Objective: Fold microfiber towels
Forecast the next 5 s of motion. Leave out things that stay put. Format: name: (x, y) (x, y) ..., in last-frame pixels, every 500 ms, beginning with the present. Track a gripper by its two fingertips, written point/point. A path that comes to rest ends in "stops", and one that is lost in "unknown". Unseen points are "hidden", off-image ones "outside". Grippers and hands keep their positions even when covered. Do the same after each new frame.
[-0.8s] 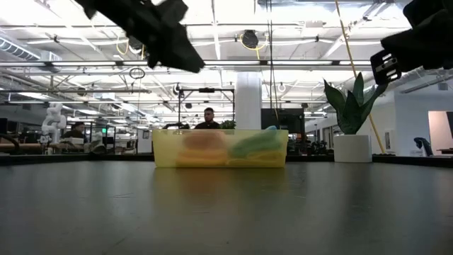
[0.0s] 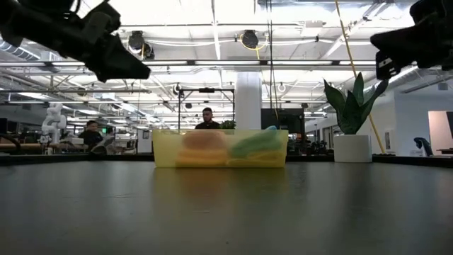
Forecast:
left gripper: (151, 70)/(147, 77) (136, 70)/(133, 75) (121, 69)/(119, 74) (110, 69)/(108, 72) stops
right gripper: (370, 38)/(372, 43) (370, 39)/(372, 44) (371, 40)/(372, 45) (369, 42)/(370, 47) (359, 49)/(361, 54) (352, 56)/(353, 60) (348, 62)/(349, 66) (348, 62)/(349, 66) (350, 58)/(352, 63) (353, 55)/(354, 59) (353, 54)/(355, 59)

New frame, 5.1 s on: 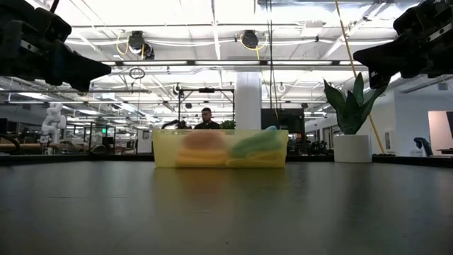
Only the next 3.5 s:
left gripper: (112, 69)/(110, 73) (108, 56)/(107, 60) (110, 58)/(109, 63) stops

